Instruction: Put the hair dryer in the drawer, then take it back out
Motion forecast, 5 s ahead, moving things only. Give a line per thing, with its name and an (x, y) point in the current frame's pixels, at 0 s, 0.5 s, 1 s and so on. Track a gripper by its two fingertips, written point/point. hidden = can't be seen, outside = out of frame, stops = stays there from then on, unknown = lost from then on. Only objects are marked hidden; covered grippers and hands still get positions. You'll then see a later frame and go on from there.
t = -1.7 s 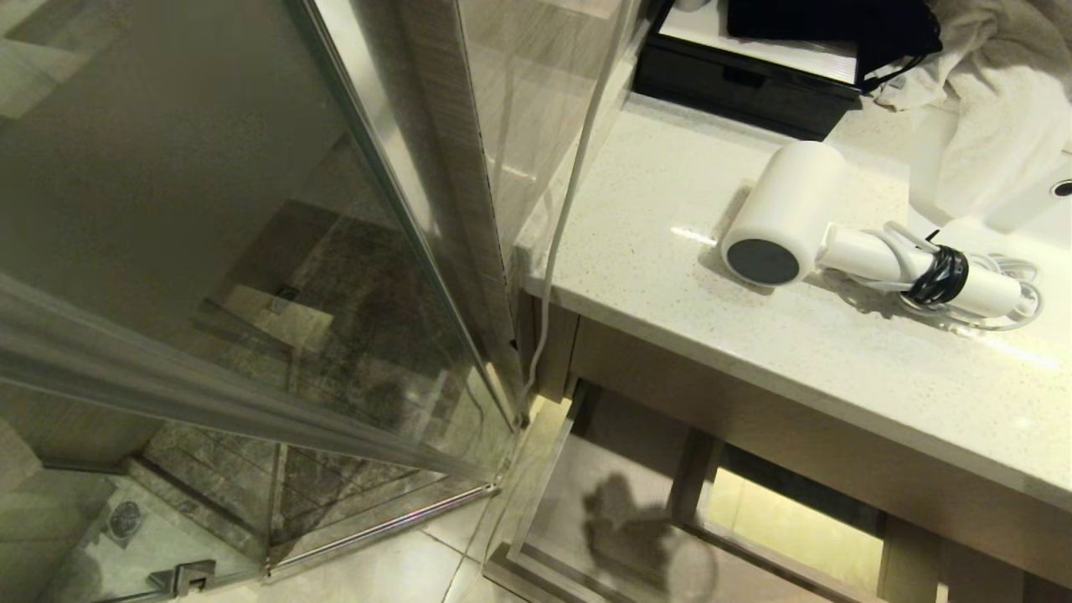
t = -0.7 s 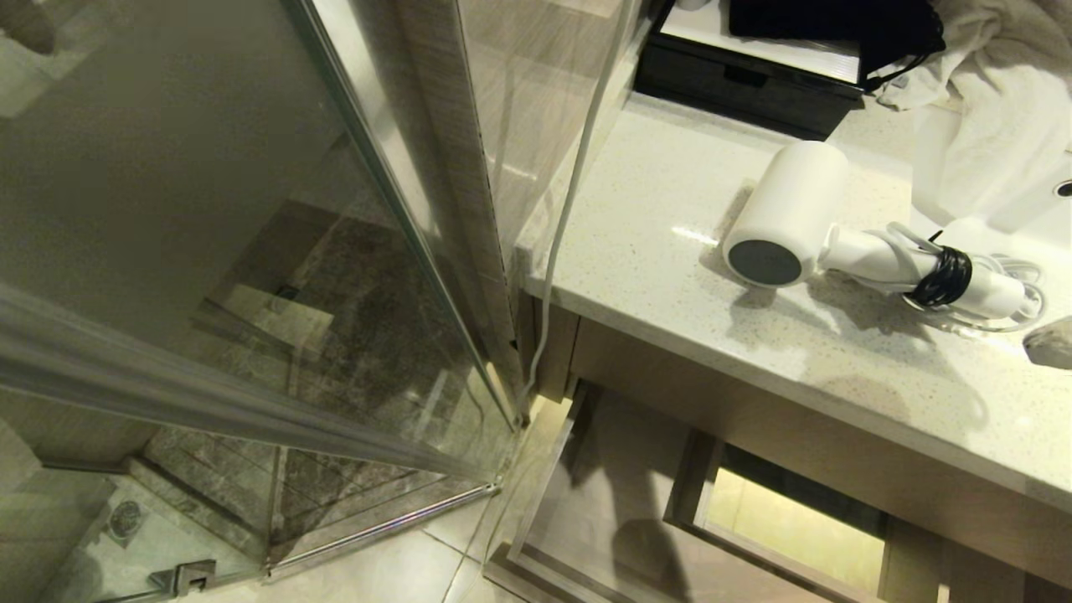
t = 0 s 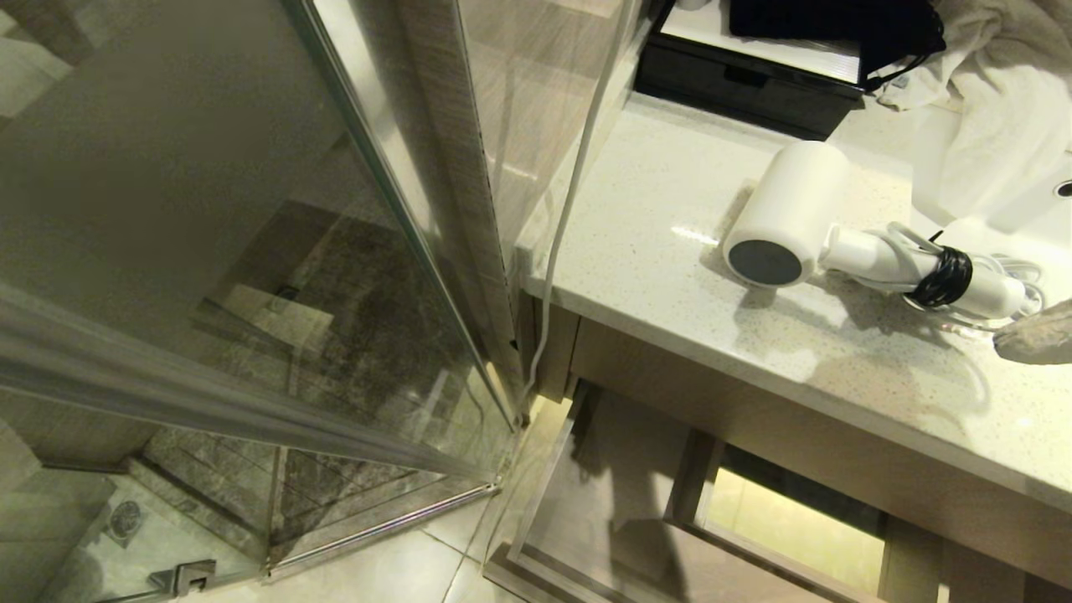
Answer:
robot's right gripper: (994, 342)/(993, 339) (977, 319)/(970, 302) (973, 345)/(942, 259) (936, 341)/(901, 229) (898, 320)/(879, 211) (899, 319)/(880, 208) (888, 317)/(871, 204) (884, 322)/(869, 211) (865, 325)/(851, 217) (848, 314)/(840, 211) (840, 308)/(844, 210)

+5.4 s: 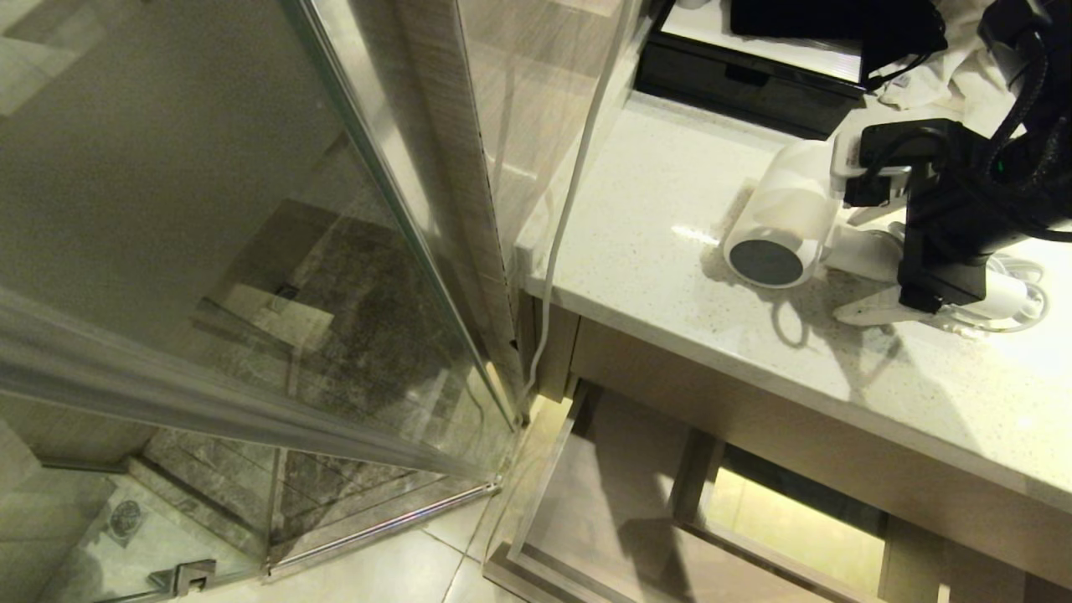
white hair dryer: (861, 245) (861, 245) (878, 239) (930, 223) (1005, 219) (1049, 214) (1064, 201) (1065, 208) (1065, 213) stops
wooden drawer: (784, 546) (784, 546) (784, 546) (784, 546) (784, 546) (784, 546) (784, 546) (782, 539) (778, 517) (772, 484) (767, 453)
robot's right gripper: (834, 311)/(843, 216) (832, 291)/(838, 235) (841, 277)/(846, 238) (886, 259)/(899, 221) (954, 265)/(978, 230) (1027, 256)/(1063, 226) (1046, 245)/outside (1049, 254)/outside (1048, 258)/outside (1054, 263)/outside (1069, 270)/outside

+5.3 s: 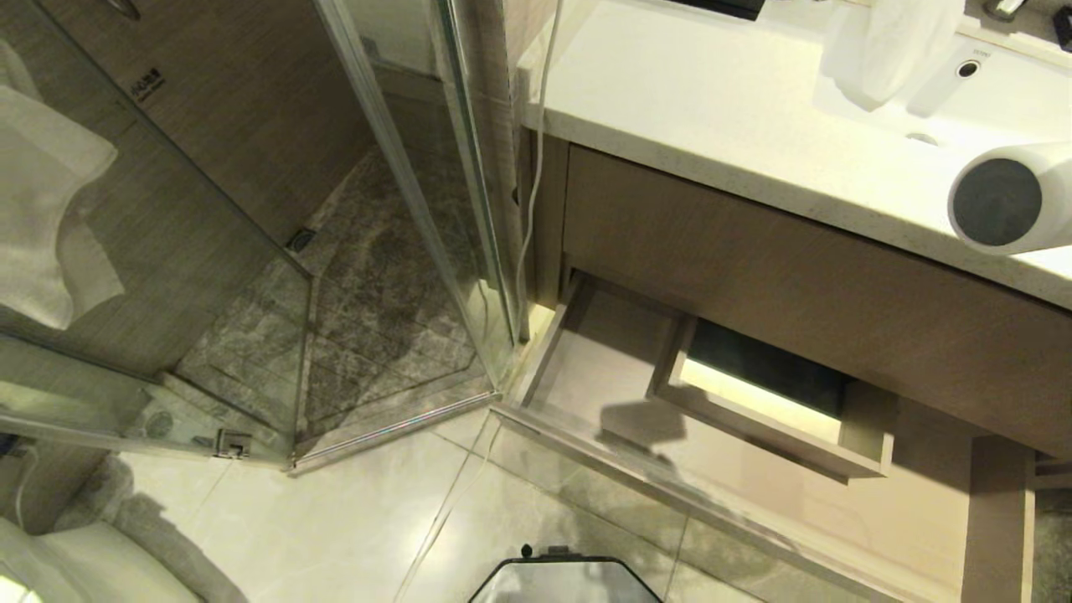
white hair dryer: (1069, 221) (1069, 213) (1069, 213) (1069, 220) (1069, 223) (1069, 225) (1069, 226) (1069, 231) (1069, 237) (1069, 243) (1069, 246)
wooden drawer: (764, 437) (762, 432) (757, 429) (698, 403) (681, 395) (653, 388) (605, 375) (606, 374) (610, 368) (615, 359) (621, 346)

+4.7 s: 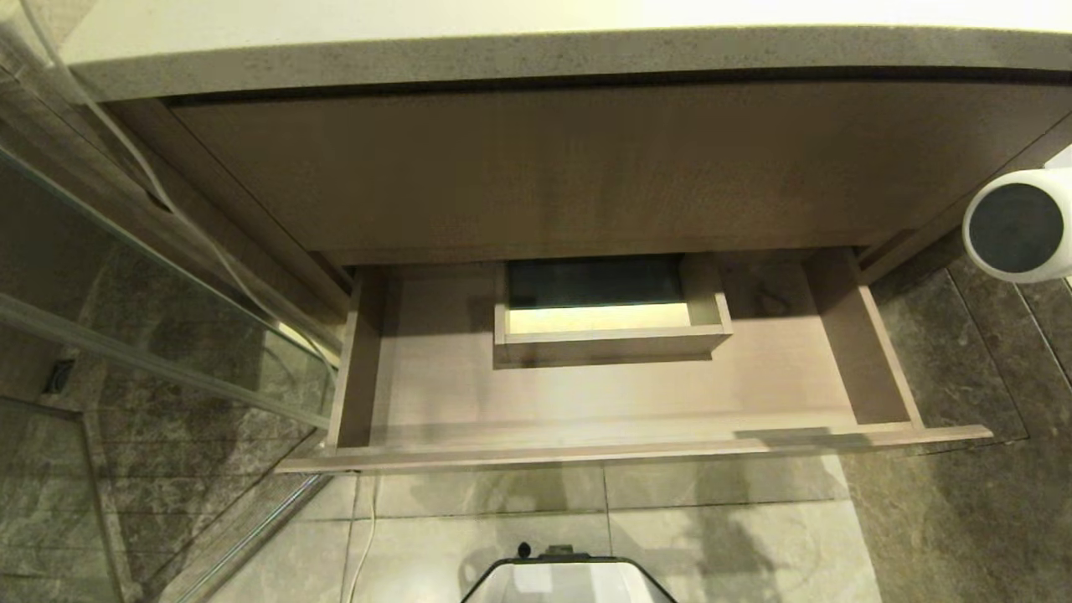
white hair dryer: (1069, 245) (1069, 246) (1069, 257) (1066, 289) (1019, 318) (914, 303) (867, 296) (839, 314) (827, 324) stops
wooden drawer: (616, 355) (623, 341) (628, 329) stops
robot's right gripper: outside outside outside outside (998, 351)/(1040, 336) (854, 305)/(887, 299) (828, 266)/(857, 262) (817, 292)/(853, 288) (805, 292)/(860, 286) (869, 267)/(889, 263) (986, 361)/(989, 360)

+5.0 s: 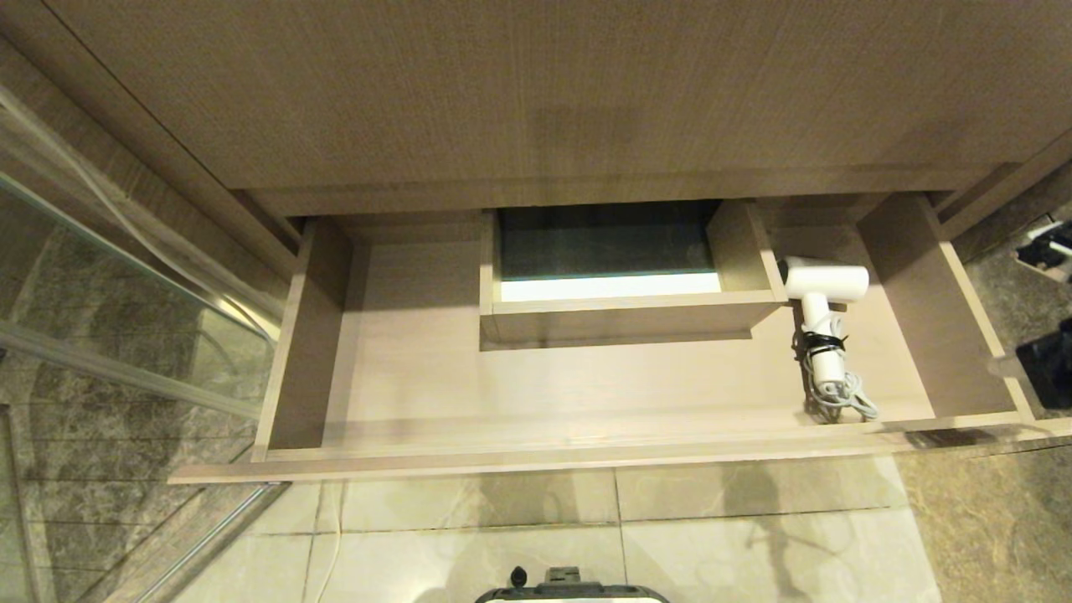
white hair dryer: (827, 325) (827, 325) (827, 325) (827, 325) (827, 325) (825, 317) (806, 271) hidden hidden hidden hidden
wooden drawer: (633, 333) (633, 333) (633, 333) (633, 333) (633, 333) (632, 328) (627, 292) (622, 248) (620, 229) stops
robot's right gripper: (986, 361)/(989, 360) outside (1059, 560)/(1061, 559) (1009, 523)/(1011, 522) (987, 499)/(989, 499) (969, 451)/(972, 450) (945, 362)/(947, 361) (916, 293)/(919, 292) (930, 379)/(932, 378) (944, 414)/(945, 412) (984, 568)/(982, 563)

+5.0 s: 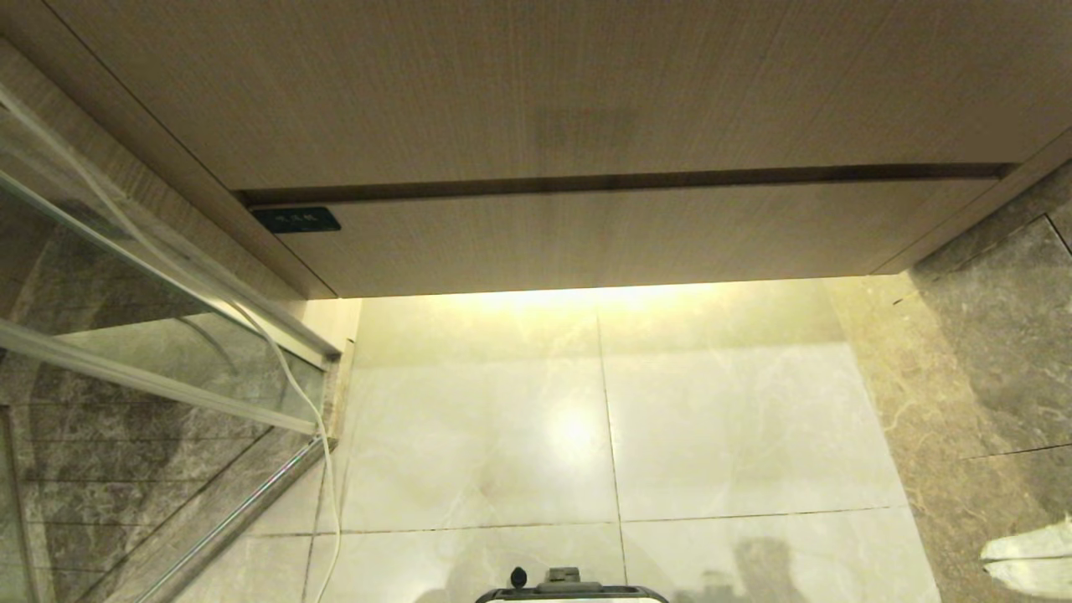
robot's right gripper: (984, 568)/(982, 563) (940, 478)/(939, 474) (887, 397)/(888, 395) (805, 369)/(807, 367) (775, 344)/(775, 340) (755, 321)/(756, 319) (707, 358)/(721, 302) (693, 312)/(718, 233) (680, 274)/(709, 191) (663, 266)/(695, 185) (654, 252)/(686, 176)

